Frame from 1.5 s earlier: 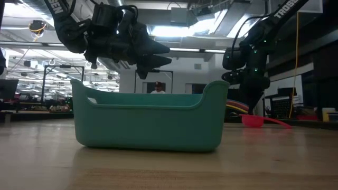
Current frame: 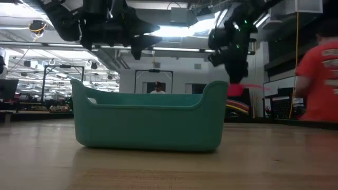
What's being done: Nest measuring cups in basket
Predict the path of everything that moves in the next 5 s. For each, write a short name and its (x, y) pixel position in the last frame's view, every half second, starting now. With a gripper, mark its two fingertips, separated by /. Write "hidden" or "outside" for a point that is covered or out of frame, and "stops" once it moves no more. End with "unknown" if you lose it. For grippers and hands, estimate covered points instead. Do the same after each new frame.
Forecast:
red measuring cup: (240, 89) (220, 74) (210, 71) (213, 87) (213, 88) (213, 87) (213, 86) (211, 86) (211, 89) (212, 97) (212, 101)
robot's left gripper: (162, 38)/(160, 29) (142, 48)/(141, 41) (138, 55)/(138, 48) (139, 53)/(138, 46) (140, 53)/(139, 46) (140, 53)/(139, 46) (140, 53)/(139, 46) (140, 53)/(139, 46) (140, 53)/(139, 46) (140, 53)/(139, 46) (142, 47)/(141, 40)
robot's right gripper: (233, 93)/(233, 93) (208, 70)/(208, 71) (206, 78)/(206, 79) (209, 94)/(209, 95) (207, 95)/(207, 96) (207, 95)/(207, 96) (203, 88)/(203, 89) (203, 90)/(203, 90) (204, 92)/(203, 93) (203, 91)/(202, 92) (204, 82)/(202, 84)

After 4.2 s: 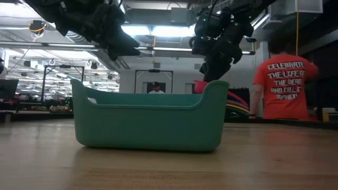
red measuring cup: (212, 90) (212, 101) stops
robot's left gripper: (140, 53)/(139, 46) (140, 53)/(139, 46) (145, 42)/(144, 35) (145, 50)/(142, 47) (142, 100)/(136, 105) (150, 115)/(142, 123) (155, 121)/(149, 130) (156, 119)/(153, 128) (154, 123)/(150, 131) (153, 125)/(150, 130) (153, 127)/(153, 127)
robot's right gripper: (203, 92)/(203, 92) (201, 90)/(200, 92) (205, 66)/(203, 68) (208, 53)/(205, 56) stops

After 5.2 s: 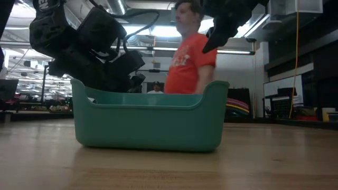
lime green measuring cup: hidden hidden hidden hidden (158, 62) (158, 61) (159, 63) (165, 61) (193, 52) (218, 51) (216, 68)
robot's left gripper: (155, 124)/(155, 124) (165, 103)/(165, 103) (171, 69)/(171, 69) (175, 48)/(175, 48) (177, 37)/(177, 37) (177, 37)/(177, 37) (177, 38)/(177, 38) (176, 39)/(177, 38) stops
robot's right gripper: (206, 52)/(204, 54) (206, 51)/(204, 54) (198, 30)/(195, 35) (193, 11)/(189, 18) (187, 23)/(184, 29) (180, 36)/(177, 40) (178, 43)/(177, 44) (178, 43)/(178, 44) (206, 32)/(206, 32) (237, 22)/(237, 23) (230, 47)/(230, 48)

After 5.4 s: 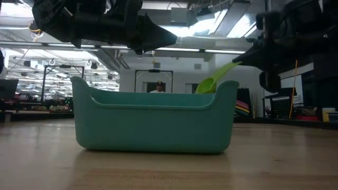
lime green measuring cup: (214, 81) (213, 80) (212, 84) (212, 87) (214, 93) stops
robot's right gripper: (233, 64)/(233, 65) (234, 63)/(234, 63) (231, 67)/(231, 68) (231, 67)/(231, 69) (231, 67)/(233, 74) (235, 74)/(237, 82) (250, 84)/(251, 93) (228, 37)/(226, 47) (237, 74)/(238, 81) (228, 56)/(228, 63) (229, 54)/(229, 61)

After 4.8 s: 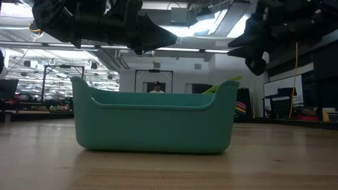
lime green measuring cup: (213, 93) (213, 93) (213, 93) (213, 93) (213, 93) (213, 93) (213, 92) (211, 90) (209, 87) (206, 84) (206, 85)
robot's right gripper: (229, 48)/(228, 56) (237, 67)/(239, 74) (238, 83)/(240, 90) (234, 80)/(236, 88) (235, 79)/(237, 87) (236, 78)/(238, 85) (235, 78)/(235, 80) (234, 75)/(235, 76) (232, 70)/(232, 71) (233, 69)/(233, 71) (232, 73)/(232, 75)

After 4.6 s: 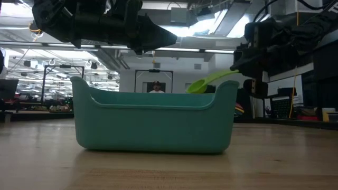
lime green measuring cup: (205, 84) (206, 85) (206, 87) (207, 89) (207, 93) (208, 97) stops
robot's left gripper: (176, 41)/(177, 38) (176, 41)/(177, 38) (176, 41)/(177, 38) (176, 41)/(177, 38) (176, 41)/(177, 38) (176, 41)/(177, 38) (176, 41)/(177, 38) (176, 41)/(177, 38) (176, 41)/(177, 38) (176, 41)/(177, 37) (174, 54)/(175, 51)
robot's right gripper: (231, 71)/(231, 72) (232, 73)/(232, 75) (232, 72)/(232, 76) (232, 70)/(232, 79) (234, 67)/(233, 76) (229, 75)/(229, 83) (226, 82)/(227, 88) (225, 80)/(227, 89) (225, 75)/(227, 94) (222, 67)/(223, 87) (215, 76)/(215, 95)

